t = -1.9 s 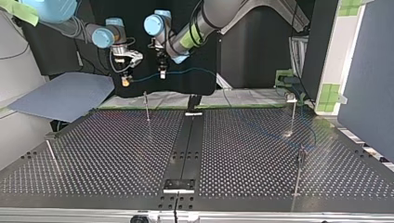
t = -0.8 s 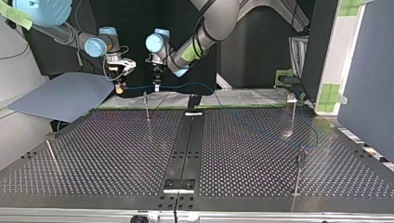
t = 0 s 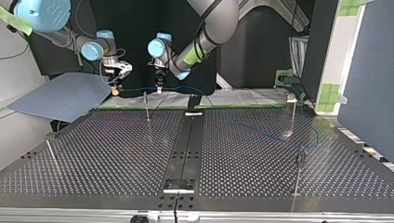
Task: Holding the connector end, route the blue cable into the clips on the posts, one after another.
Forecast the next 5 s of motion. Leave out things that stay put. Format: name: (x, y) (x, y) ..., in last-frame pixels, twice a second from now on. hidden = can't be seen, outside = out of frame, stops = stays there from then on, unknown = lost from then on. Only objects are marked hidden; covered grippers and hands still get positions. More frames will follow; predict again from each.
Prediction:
blue cable: (231, 118) (232, 120) (233, 120) (233, 120) (233, 120) (233, 121) (233, 123) (233, 125) stops
robot's left gripper: (158, 91) (157, 96) (157, 94) (154, 91) (150, 94) (152, 96) (158, 98) (155, 102) (158, 106) (161, 109) (162, 114)
robot's right gripper: (118, 90) (117, 92) (119, 95) (118, 98) (117, 100) (117, 101) (119, 103) (120, 105) (119, 108) stops

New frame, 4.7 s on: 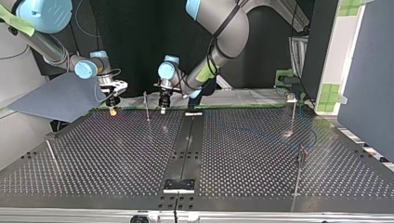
robot's left gripper: (162, 111) (163, 115) (162, 114) (162, 110) (159, 104) (161, 88) (157, 83) (153, 86) stops

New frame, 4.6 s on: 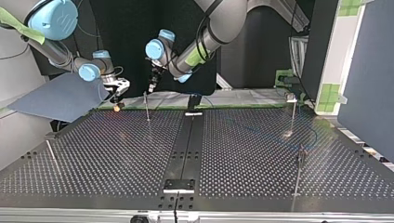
robot's left gripper: (151, 87) (152, 85) (147, 83) (146, 87) (153, 84) (158, 80) (168, 80) (183, 88) (196, 81) (204, 67) (214, 52)
robot's right gripper: (120, 106) (120, 106) (120, 105) (121, 105) (121, 105) (121, 105) (121, 104) (122, 104) (122, 105) (120, 108) (113, 117)

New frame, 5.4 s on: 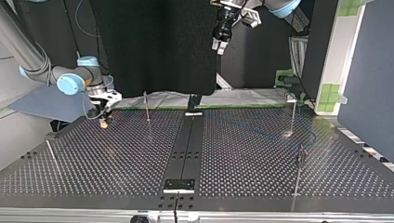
blue cable: (226, 120) (221, 120) (218, 119) (214, 118) stops
robot's right gripper: (107, 121) (95, 127) (82, 134) (72, 128) (76, 124) stops

